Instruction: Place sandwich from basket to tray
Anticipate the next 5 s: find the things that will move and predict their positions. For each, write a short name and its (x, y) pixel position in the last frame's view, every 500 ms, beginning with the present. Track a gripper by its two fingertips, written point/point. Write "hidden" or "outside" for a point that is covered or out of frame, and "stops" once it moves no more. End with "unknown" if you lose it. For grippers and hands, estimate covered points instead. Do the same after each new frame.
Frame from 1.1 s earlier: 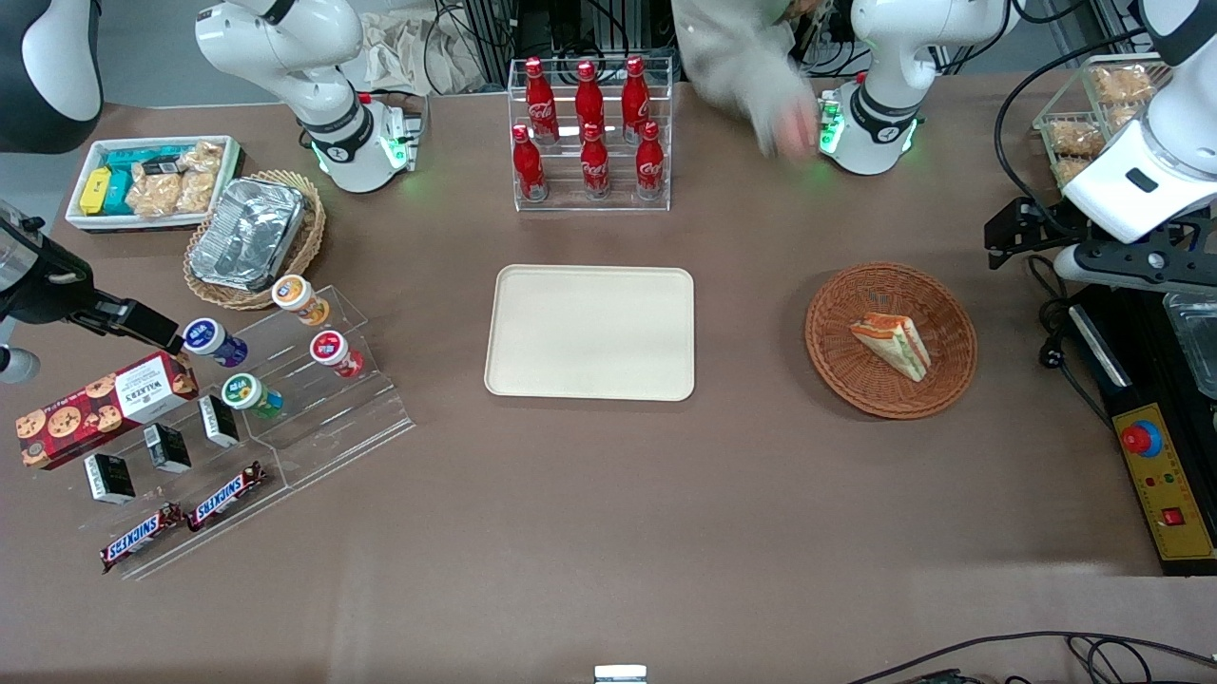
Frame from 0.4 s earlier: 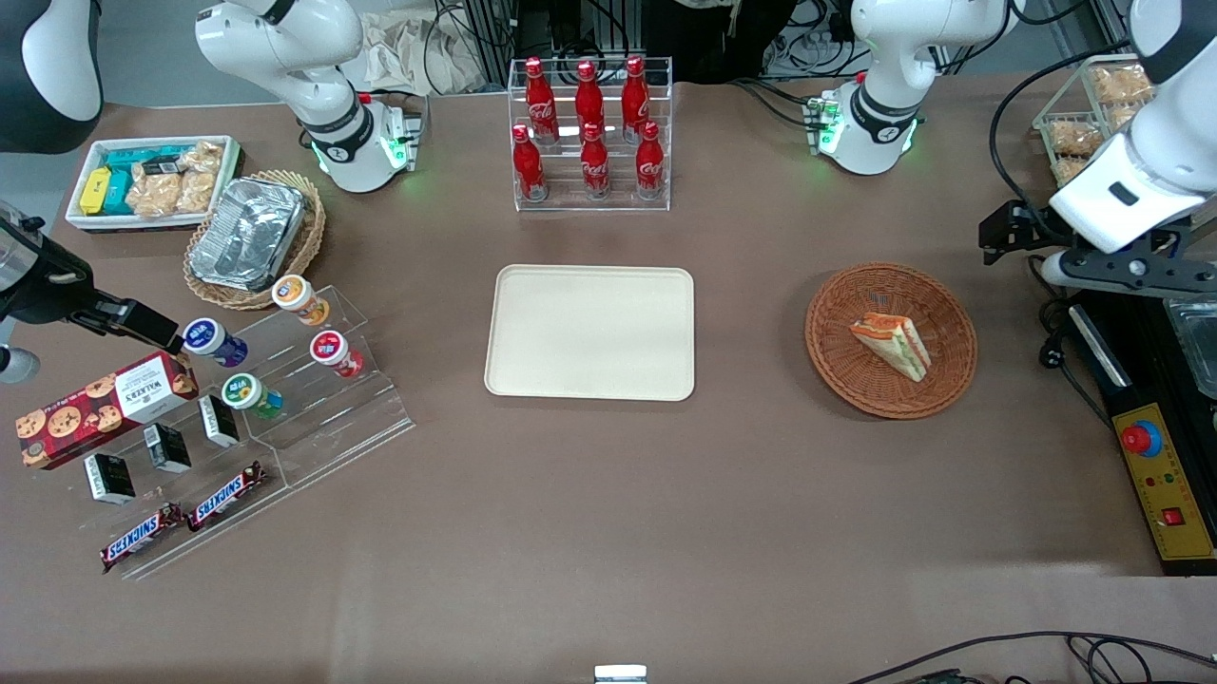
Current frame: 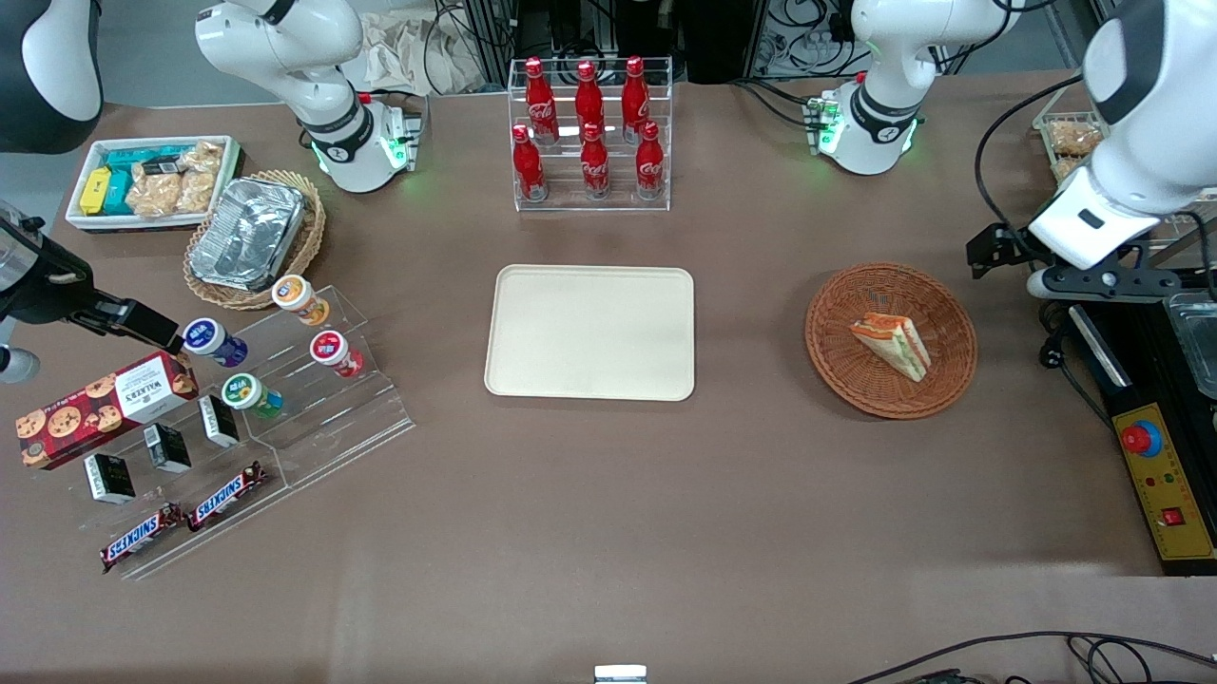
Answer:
wrapped triangular sandwich: (894, 344) (894, 344) (894, 344) (894, 344) (894, 344) (894, 344) (918, 324) (944, 303) (957, 284) (947, 269) (884, 270)
gripper: (975, 273)/(1046, 275) (951, 294)/(1007, 272) (915, 327)/(953, 294) (895, 347)/(928, 312) (889, 354)/(919, 319) (882, 353)/(912, 321) (895, 345)/(903, 336) (943, 317)/(949, 310) (983, 269)/(992, 264) (947, 264)/(957, 261) (889, 258)/(898, 255)

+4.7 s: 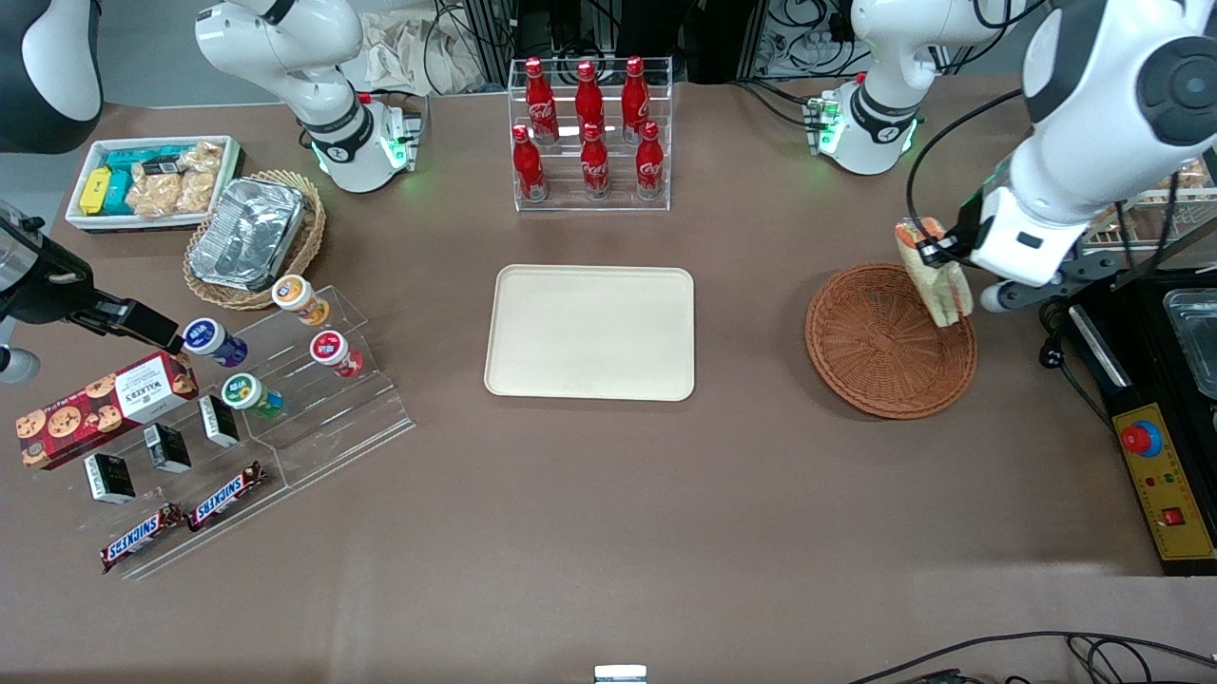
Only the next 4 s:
wrapped triangular sandwich: (934, 268) (845, 272) (772, 282) (710, 294) (693, 311) (677, 329) (664, 342) stops
gripper: (934, 263)/(944, 260) (840, 251)/(849, 248) (750, 255)/(759, 253) (691, 271)/(700, 271) (650, 300)/(658, 301) (656, 320)/(663, 322) (647, 320)/(673, 326) (687, 318)/(743, 323) (830, 334)/(899, 340)

